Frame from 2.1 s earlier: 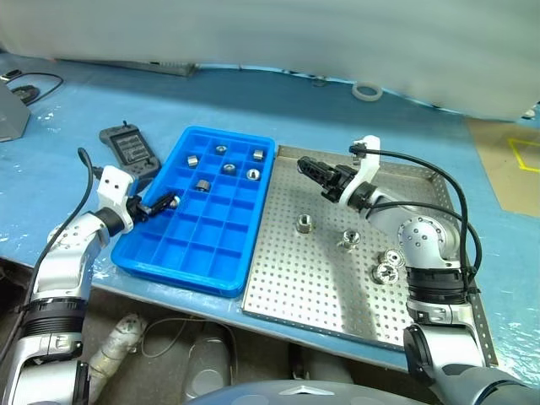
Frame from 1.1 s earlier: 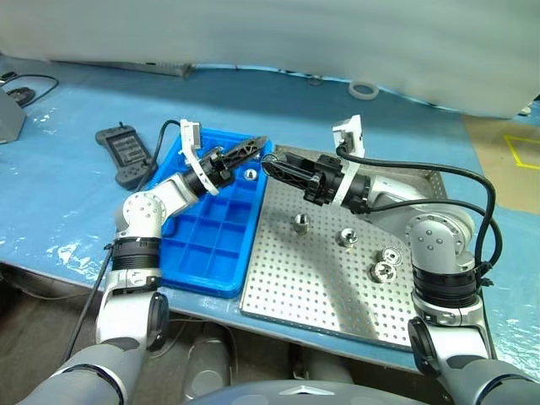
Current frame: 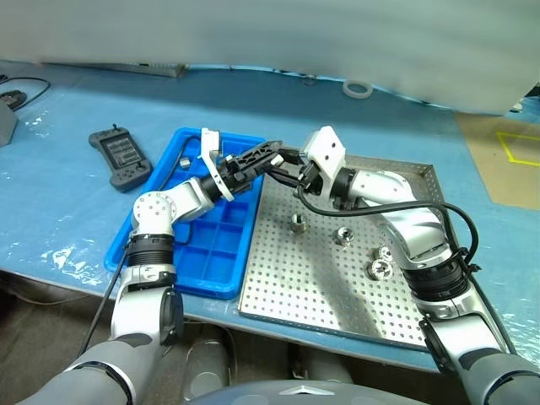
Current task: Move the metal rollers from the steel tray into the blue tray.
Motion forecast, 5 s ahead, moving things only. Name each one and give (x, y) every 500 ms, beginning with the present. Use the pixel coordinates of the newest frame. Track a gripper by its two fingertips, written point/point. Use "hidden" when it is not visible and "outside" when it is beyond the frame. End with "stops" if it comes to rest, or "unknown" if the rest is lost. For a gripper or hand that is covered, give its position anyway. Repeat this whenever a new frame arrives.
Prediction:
metal roller: (275, 159) (279, 157) (278, 156) (275, 152) (281, 164) (300, 210) (300, 210) (299, 209) (297, 209) (295, 208) (296, 203)
left gripper: (282, 142)/(280, 155) (291, 146)/(284, 155) (288, 145)/(283, 154) (284, 140)/(279, 150) (282, 139)/(278, 150) (274, 140)/(271, 149) (272, 146)/(268, 153) (269, 152)/(265, 158) (267, 156)/(263, 161) stops
right gripper: (263, 168)/(276, 150) (269, 166)/(282, 149) (267, 165)/(280, 148) (265, 161)/(279, 141) (268, 162)/(285, 140) (269, 175)/(285, 152) (280, 193)/(295, 174) (290, 210)/(305, 195) (296, 223)/(312, 210) (293, 222)/(310, 211) (295, 217)/(309, 207)

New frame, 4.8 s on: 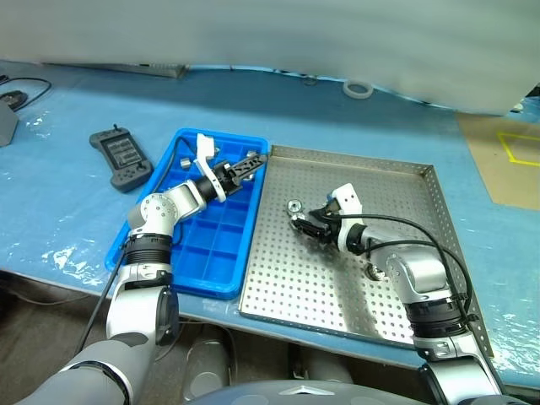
metal roller: (294, 208) (298, 195) (295, 185) (291, 182) (291, 181) (292, 181) (292, 180) (292, 176) (277, 170) (238, 189) (200, 208)
metal roller: (298, 222) (304, 209) (304, 200) (302, 197) (301, 197) (301, 197) (302, 196) (302, 192) (294, 184) (293, 191) (292, 197)
left gripper: (267, 157)/(263, 162) (267, 155)/(263, 161) (276, 156)/(272, 164) (282, 167)/(278, 175) (295, 177)/(289, 183) (301, 176)/(295, 183) (303, 181)/(296, 187) (301, 175)/(295, 180) (285, 171)/(279, 173) (248, 191)/(242, 189) (211, 210)/(205, 206)
right gripper: (291, 222)/(308, 212) (300, 209)/(312, 200) (301, 201)/(309, 190) (299, 199)/(306, 186) (297, 198)/(304, 186) (297, 198)/(304, 186) (298, 198)/(305, 185) (298, 193)/(305, 180) (291, 186)/(298, 172) (290, 192)/(297, 179) (290, 199)/(297, 186)

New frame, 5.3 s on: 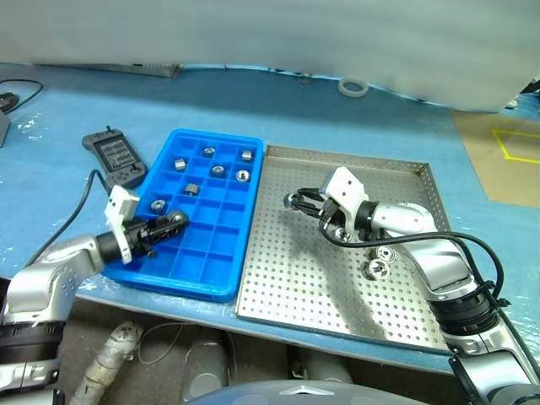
metal roller: (177, 219) (157, 229) (171, 228) (177, 229) (177, 229) (176, 229) hidden (173, 228) hidden hidden hidden
metal roller: (291, 202) (290, 203) (290, 203) (288, 192) (287, 182) (288, 171) (290, 168) (284, 175) (287, 182) stops
left gripper: (188, 222)/(182, 216) (169, 231)/(162, 225) (184, 223)/(177, 216) (214, 180)/(206, 172) (258, 183)/(250, 174) (296, 183)/(287, 174) (292, 179)/(284, 172) (273, 185)/(267, 179) (280, 174)/(274, 170) (293, 179)/(287, 175) (294, 180)/(288, 177)
right gripper: (289, 202)/(297, 191) (288, 204)/(296, 192) (288, 204)/(296, 192) (287, 193)/(294, 181) (285, 184)/(291, 171) (285, 174)/(291, 161) (288, 170)/(295, 157) (283, 176)/(290, 163) (286, 184)/(291, 170) stops

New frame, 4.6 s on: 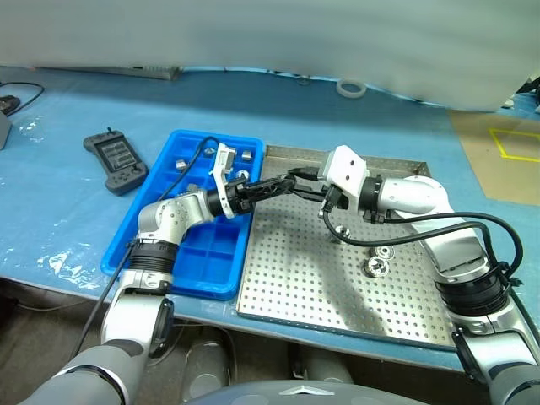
metal roller: hidden hidden hidden hidden hidden hidden hidden (168, 230) (180, 225) (187, 221) (187, 221)
metal roller: (286, 183) (286, 183) (285, 183) (283, 187) (281, 194) (278, 196) (277, 170) (275, 161) (285, 157) (293, 156) (293, 156)
metal roller: (341, 234) (341, 234) (341, 234) (341, 234) (341, 234) (342, 235) (339, 234) (337, 233) (346, 237) (352, 240) hidden
left gripper: (295, 181)/(289, 177) (294, 180)/(288, 176) (293, 178)/(287, 176) (289, 179)/(283, 176) (285, 180)/(279, 177) (281, 177)/(274, 170) (289, 153)/(281, 146) (235, 125)/(227, 122) (192, 125)/(185, 125) (179, 136)/(172, 137) (181, 139)/(175, 140)
right gripper: (283, 186)/(288, 171) (283, 186)/(287, 171) (283, 186)/(287, 171) (283, 186)/(289, 170) (284, 188)/(293, 168) (287, 193)/(297, 172) (285, 187)/(298, 169) (294, 176)/(310, 164) (290, 158)/(306, 152) (289, 150)/(303, 148) (289, 154)/(302, 150)

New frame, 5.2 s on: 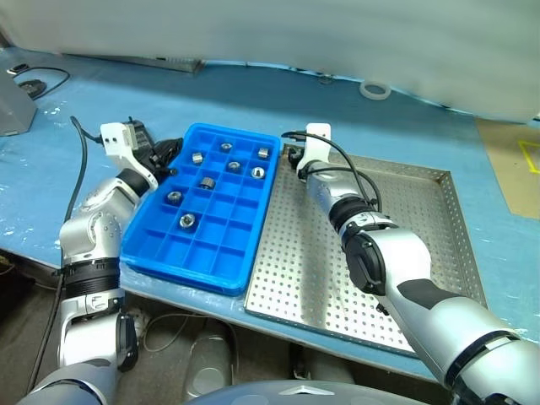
metal roller: (187, 221) (187, 221) (187, 220) (187, 220) (185, 221) (193, 219) (199, 216) (196, 216) (181, 222) (171, 227) (171, 227)
metal roller: (293, 156) (292, 155) (290, 153) (289, 149) (244, 196) (209, 212) (220, 197) (227, 202) (215, 209) (208, 213) (208, 213)
metal roller: hidden hidden hidden (353, 240) (351, 239) hidden hidden hidden (343, 236) stops
metal roller: hidden hidden hidden hidden (386, 274) hidden hidden hidden (379, 270) (373, 266) (373, 267)
left gripper: (183, 139)/(177, 140) (189, 141)/(183, 142) (195, 143)/(189, 143) (204, 146)/(198, 144) (178, 175)/(171, 170) (111, 190)/(101, 186) (129, 180)/(119, 176) (148, 175)/(141, 169) (223, 177)/(217, 171) (249, 179)/(244, 174) (243, 181)/(237, 177)
right gripper: (288, 155)/(300, 151) (287, 155)/(297, 149) (287, 155)/(295, 147) (289, 152)/(294, 141) (246, 202)/(251, 190) (211, 219)/(215, 206) (221, 202)/(226, 191) (229, 208)/(236, 189) (304, 223)/(311, 202) (328, 241)/(340, 212) (323, 246)/(335, 219)

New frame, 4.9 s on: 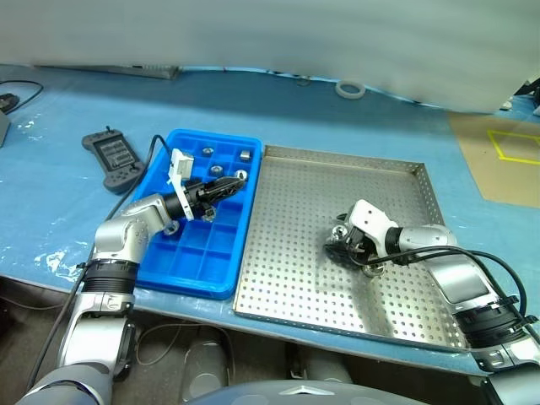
metal roller: (170, 227) (173, 226) (176, 225) (197, 217) (185, 223) (173, 229) stops
metal roller: (208, 213) (209, 213) (213, 212) (234, 207) (221, 211) (208, 215) stops
metal roller: (339, 234) (342, 236) (284, 197) (255, 201) (240, 210) (226, 219) stops
left gripper: (245, 181)/(239, 177) (238, 180)/(232, 175) (186, 165)/(179, 162) (159, 181)/(151, 178) (205, 177)/(198, 173) (250, 172)/(246, 167) (253, 181)/(248, 176) (252, 187)/(247, 182) stops
right gripper: (324, 246)/(337, 217) (321, 243)/(329, 226) (264, 204)/(270, 186) (237, 212)/(241, 193) (298, 234)/(306, 210) (359, 256)/(370, 226) (367, 269)/(384, 246) (368, 278)/(387, 258) (374, 275)/(389, 251) (384, 267)/(391, 237) (393, 258)/(394, 223)

